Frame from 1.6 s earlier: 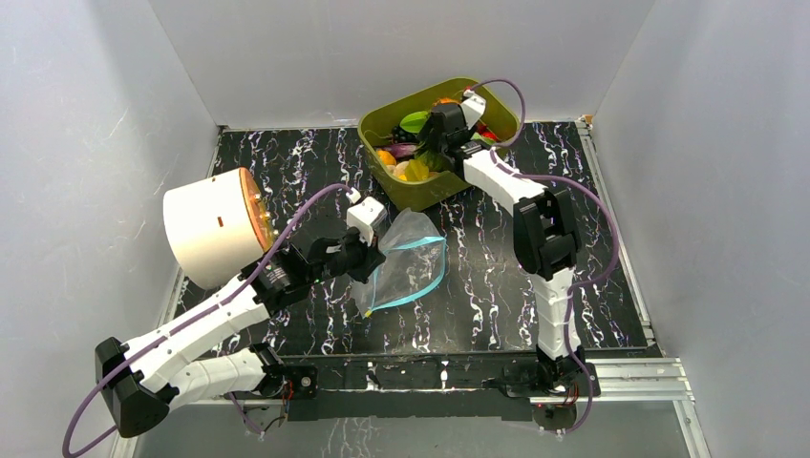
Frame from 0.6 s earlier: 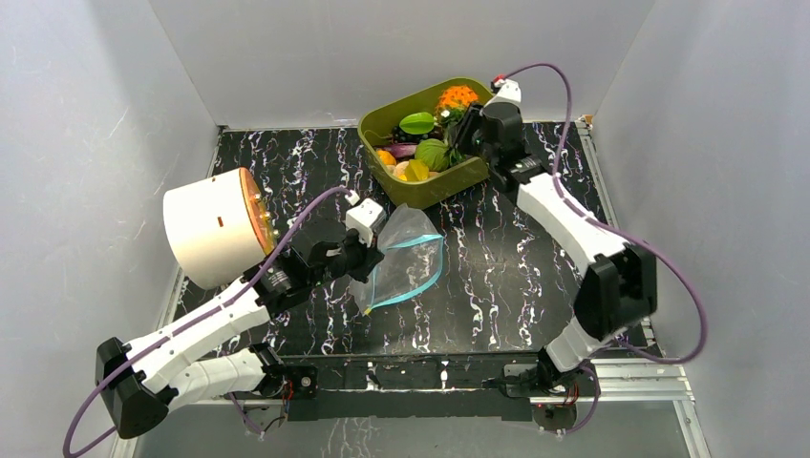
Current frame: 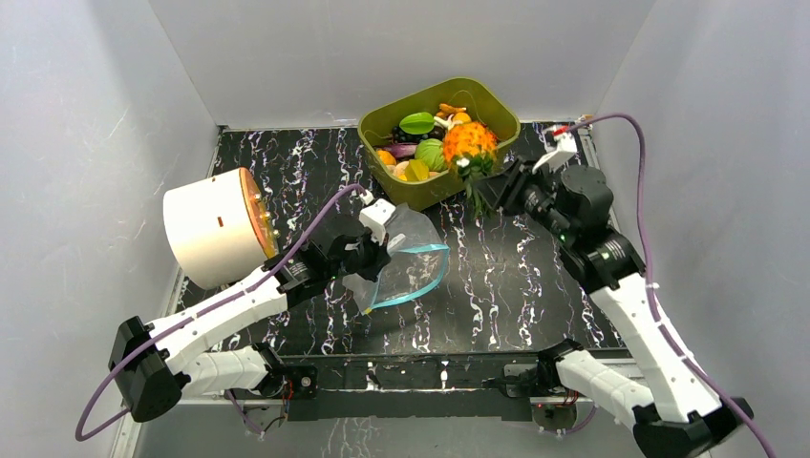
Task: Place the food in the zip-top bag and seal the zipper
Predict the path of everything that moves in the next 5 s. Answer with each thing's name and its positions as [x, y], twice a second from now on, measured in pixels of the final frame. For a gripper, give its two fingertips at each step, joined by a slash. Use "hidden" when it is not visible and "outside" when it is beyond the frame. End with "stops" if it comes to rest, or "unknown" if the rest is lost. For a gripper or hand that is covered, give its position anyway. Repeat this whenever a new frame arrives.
clear zip-top bag with blue zipper: [397, 259] [400, 259] [402, 258] [405, 258] [407, 256] [404, 251] [400, 245] [400, 245] [409, 250] [410, 252] [415, 254]
orange toy pineapple: [472, 156] [456, 202] [439, 248] [434, 272] [437, 275] [435, 269] [436, 267] [437, 264] [434, 254] [430, 244] [426, 238]
robot's left gripper: [389, 258]/[389, 258] [392, 256]/[392, 256] [394, 256]/[394, 256] [395, 256]/[395, 256] [400, 255]/[400, 255] [409, 255]/[409, 255] [413, 255]/[413, 255] [412, 254]/[412, 254] [415, 257]/[415, 257] [424, 257]/[424, 257] [431, 261]/[431, 261]
robot's right gripper: [475, 182]/[481, 182] [461, 247]/[464, 246] [453, 277]/[456, 275] [454, 286]/[456, 285] [454, 285]/[457, 284] [451, 277]/[454, 276] [452, 276]/[455, 276] [458, 278]/[461, 278] [452, 267]/[455, 267] [450, 256]/[452, 256] [440, 260]/[443, 260]

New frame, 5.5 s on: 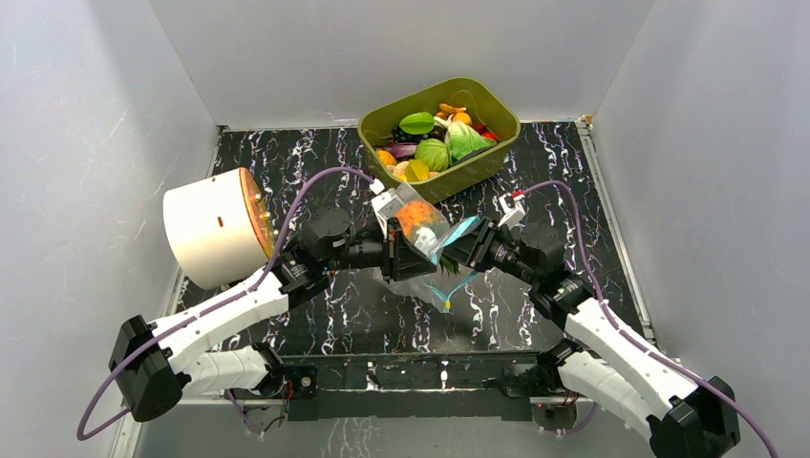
clear zip-top bag with blue zipper: [423, 248] [422, 255] [419, 266] [427, 276] [427, 265] [417, 267] [418, 266] [416, 261] [413, 258] [408, 260] [404, 273]
orange toy pineapple: [424, 230] [421, 239] [418, 253] [423, 270] [426, 268] [411, 274] [417, 271] [413, 264] [407, 258] [402, 259] [403, 272]
robot's left gripper: [437, 268]/[437, 268] [427, 257]/[427, 257] [420, 252]/[420, 252] [417, 253]/[417, 253] [415, 250]/[415, 250] [409, 250]/[415, 253] [397, 240]/[417, 251] [386, 236]/[392, 240] [388, 234]/[388, 234] [394, 248]/[394, 248] [391, 259]/[391, 259]
robot's right gripper: [440, 246]/[443, 247] [447, 232]/[462, 237] [475, 250]/[490, 255] [476, 278]/[476, 278] [455, 246]/[455, 246] [453, 258]/[453, 258] [450, 254]/[450, 254] [450, 253]/[450, 253] [449, 251]/[449, 251] [443, 239]/[453, 242] [440, 181]/[461, 182]

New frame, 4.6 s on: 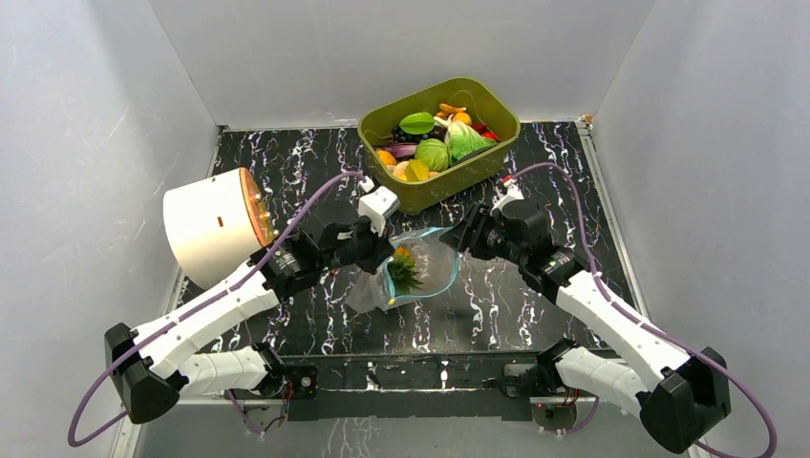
clear zip-top bag with blue zipper: [405, 268] [404, 275] [403, 283] [402, 287] [402, 288] [402, 288] [402, 288] [402, 286] [404, 281] [401, 275] [398, 265]
round green toy cabbage: [432, 154] [432, 154] [432, 154] [432, 154] [432, 154] [431, 153] [431, 145] [435, 144] [443, 177] [433, 237] [405, 311]
yellow toy starfruit: [416, 171] [416, 171] [416, 171] [416, 171] [416, 171] [416, 171] [417, 169] [419, 166] [425, 163] stops
robot's left gripper: [394, 249]/[394, 249] [391, 259]/[391, 259] [398, 272]/[398, 272] [397, 275]/[397, 275] [397, 275]/[397, 275] [397, 275]/[397, 275] [397, 275]/[397, 275] [395, 272]/[395, 272] [394, 264]/[394, 264] [397, 252]/[397, 252] [398, 245]/[398, 245]
robot's right gripper: [443, 237]/[454, 240] [439, 179]/[460, 179] [419, 138]/[439, 133] [414, 136]/[434, 128] [418, 151]/[442, 140] [418, 153]/[440, 142] [424, 145]/[431, 142] [428, 127]/[435, 124] [436, 130]/[444, 127] [454, 170]/[461, 167] [451, 230]/[451, 230]

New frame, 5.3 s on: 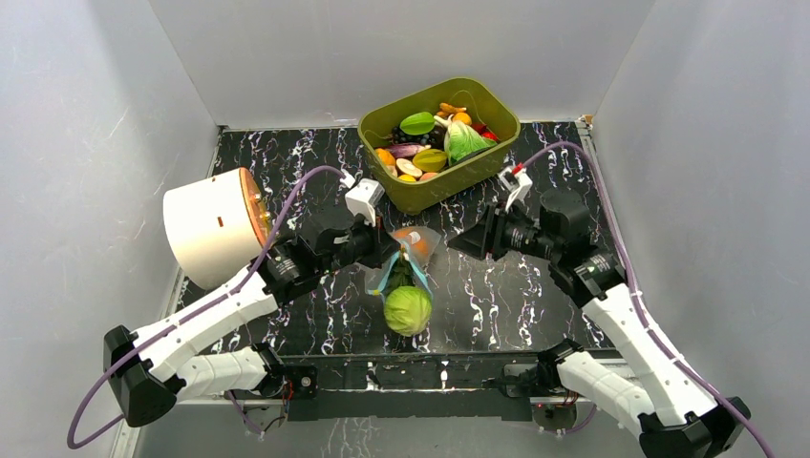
clear zip-top bag with blue zipper: [404, 262] [391, 241] [391, 249] [391, 242] [392, 243] [391, 239] [387, 236] [382, 242] [391, 246] [389, 241] [392, 238]
orange toy pineapple: [408, 256] [393, 227] [397, 240] [392, 228] [395, 230] [392, 225] [386, 218] [380, 219] [395, 234] [389, 226] [394, 223]
round green toy cabbage: [408, 310] [397, 289] [402, 291] [401, 286] [404, 286] [404, 282] [402, 279] [394, 278] [403, 287] [402, 280] [395, 276]
robot's left gripper: [399, 243]/[399, 243] [396, 229]/[396, 229] [393, 225]/[393, 225] [393, 225]/[393, 225] [393, 224]/[393, 224] [394, 222]/[394, 222] [392, 225]/[392, 225] [390, 223]/[390, 223] [389, 221]/[389, 221] stops
robot's right gripper: [449, 242]/[455, 240] [438, 275]/[449, 271] [411, 286]/[430, 288] [408, 284]/[425, 290] [409, 284]/[428, 298] [416, 273]/[432, 277] [419, 270]/[425, 269] [411, 266]/[421, 264] [418, 261]/[442, 271] [415, 287]/[432, 306] [407, 268]/[414, 281]

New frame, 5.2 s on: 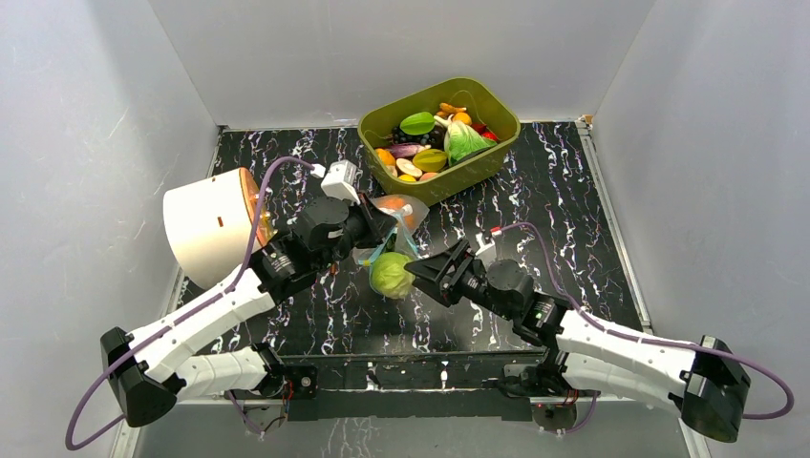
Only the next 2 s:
clear zip-top bag with blue zipper: [392, 237] [392, 243] [390, 243] [396, 252] [400, 256]
orange toy pineapple: [395, 223] [396, 225] [391, 220] [398, 235] [401, 243]
round green toy cabbage: [392, 275] [389, 272] [393, 271] [409, 278] [415, 281]
robot's right gripper: [407, 267]/[414, 280] [399, 248]/[406, 260] [397, 240]/[408, 247] [431, 252]/[436, 251] [428, 257]/[437, 254]

